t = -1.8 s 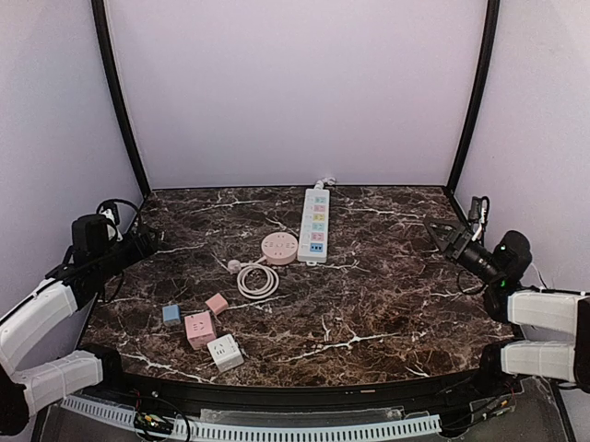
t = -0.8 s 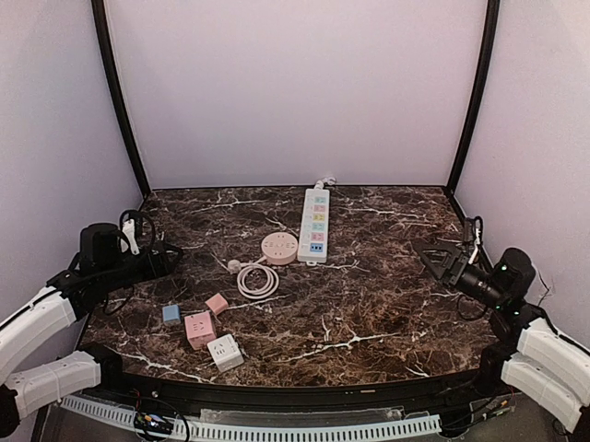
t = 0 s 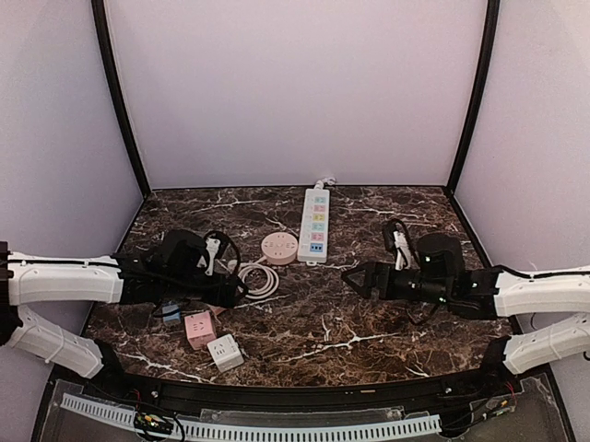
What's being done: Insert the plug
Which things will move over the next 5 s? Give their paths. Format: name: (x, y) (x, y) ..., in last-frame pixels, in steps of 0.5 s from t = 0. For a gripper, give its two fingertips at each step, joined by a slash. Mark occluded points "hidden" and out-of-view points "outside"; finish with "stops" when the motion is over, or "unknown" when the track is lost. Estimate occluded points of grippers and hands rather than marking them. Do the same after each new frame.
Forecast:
round pink power socket: (279, 248) (279, 248) (279, 248) (279, 248) (279, 248) (278, 251) (276, 259) (275, 261) (275, 262) (278, 262) (283, 262)
robot's left gripper: (218, 282)/(246, 290) (249, 275)/(278, 284) (256, 276)/(282, 284) (260, 276)/(282, 283) (263, 277)/(276, 282) (261, 283)/(267, 285) (254, 287)/(258, 289) (260, 285)/(263, 288) (242, 277)/(269, 288) (246, 290)/(266, 296) (261, 290)/(264, 291)
robot's right gripper: (343, 275)/(368, 277) (339, 275)/(371, 275) (337, 264)/(371, 263) (338, 255)/(375, 251) (340, 245)/(378, 239) (343, 245)/(380, 238) (346, 242)/(384, 235) (353, 234)/(390, 228) (356, 235)/(392, 229) (359, 237)/(395, 231) (359, 239)/(395, 232)

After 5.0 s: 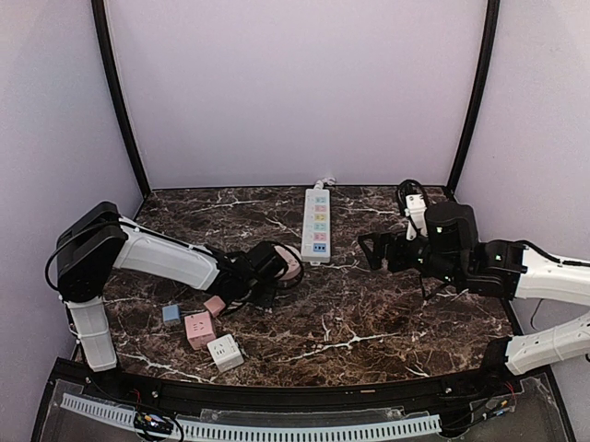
round pink power socket: (283, 262) (325, 298) (339, 310) stops
white cube plug adapter: (225, 353) (225, 353) (225, 353) (225, 353) (225, 353) (225, 353) (225, 353) (225, 353) (225, 352) (230, 349) (247, 337)
robot's left gripper: (261, 290)/(264, 291) (288, 316)/(290, 318) (296, 320)/(298, 325) (294, 298)/(304, 325) (266, 271)/(291, 307) (205, 257)/(243, 278) (161, 254)/(201, 266) (147, 251)/(187, 262) (147, 251)/(186, 261) (148, 251)/(186, 262) (167, 253)/(204, 267)
robot's right gripper: (359, 239)/(396, 233) (361, 240)/(398, 233) (365, 238)/(401, 232) (363, 241)/(399, 234) (349, 248)/(381, 235) (282, 322)/(301, 289) (222, 374)/(249, 338) (210, 367)/(243, 343) (211, 363)/(241, 342) (217, 360)/(239, 345) (239, 352)/(261, 336)

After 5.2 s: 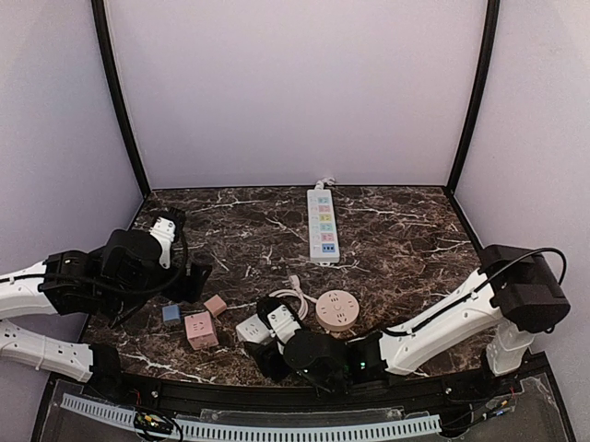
white cube plug adapter: (254, 331) (286, 308) (321, 296) (329, 299) (328, 303) (323, 307) (319, 307) (316, 304) (308, 306) (303, 304) (298, 299)
robot's left gripper: (175, 253)/(211, 269) (206, 248)/(238, 272) (232, 233)/(259, 270) (268, 258)/(275, 305) (296, 290)/(290, 331) (312, 288)/(305, 328) (318, 288)/(313, 326) (321, 294)/(318, 319) (313, 294)/(311, 320) (305, 288)/(305, 316) (298, 287)/(299, 319)
robot's right gripper: (246, 343)/(268, 328) (278, 318)/(300, 303) (316, 304)/(337, 291) (323, 307)/(342, 294) (323, 308)/(342, 297) (317, 314)/(336, 302) (312, 311)/(331, 300) (309, 308)/(328, 298) (310, 302)/(340, 287) (335, 295)/(353, 273) (343, 302)/(343, 273)

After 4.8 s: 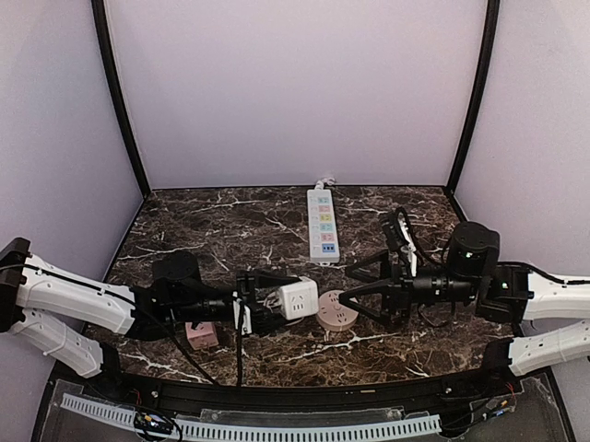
white cube plug adapter: (298, 298) (299, 302) (300, 305) (301, 307) (303, 302) (303, 300) (304, 302) (316, 288) (328, 273) (335, 275) (340, 293)
robot's left gripper: (298, 284)/(300, 315) (296, 290)/(296, 325) (298, 291)/(297, 326) (303, 289)/(304, 324) (304, 282)/(307, 318) (304, 280)/(308, 314) (291, 269)/(301, 326) (267, 259)/(282, 316) (244, 249)/(272, 288) (214, 238)/(253, 255) (200, 251)/(235, 260)
robot's right gripper: (341, 299)/(346, 272) (336, 315)/(329, 285) (324, 318)/(316, 293) (316, 316)/(308, 294) (310, 312)/(305, 295) (304, 303)/(303, 292) (307, 307)/(307, 295) (315, 295)/(321, 283) (325, 272)/(340, 264) (324, 277)/(345, 271) (330, 288)/(354, 282)

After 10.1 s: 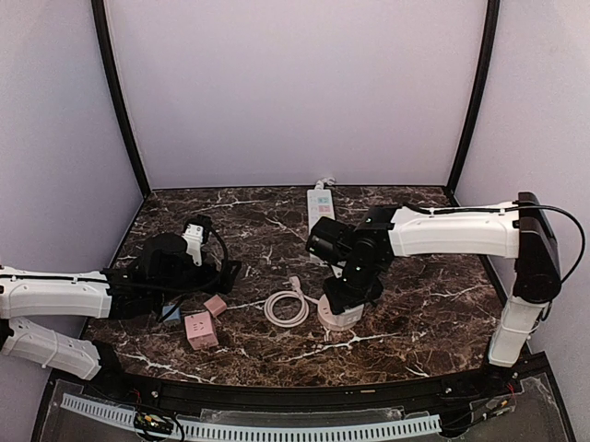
robot's left gripper: (205, 254)/(239, 263) (205, 254)/(239, 264) (205, 254)/(239, 264) (205, 254)/(239, 264) (207, 253)/(240, 262) (209, 254)/(242, 264) (212, 258)/(245, 268) (224, 270)/(255, 282) (255, 279)/(281, 292) (277, 290)/(296, 303) (280, 293)/(297, 305)
robot's right gripper: (334, 311)/(357, 302) (335, 313)/(357, 305) (335, 313)/(357, 305) (334, 314)/(356, 305) (334, 313)/(356, 304) (329, 314)/(364, 299) (334, 297)/(372, 282) (354, 293)/(392, 280) (361, 290)/(399, 279) stops

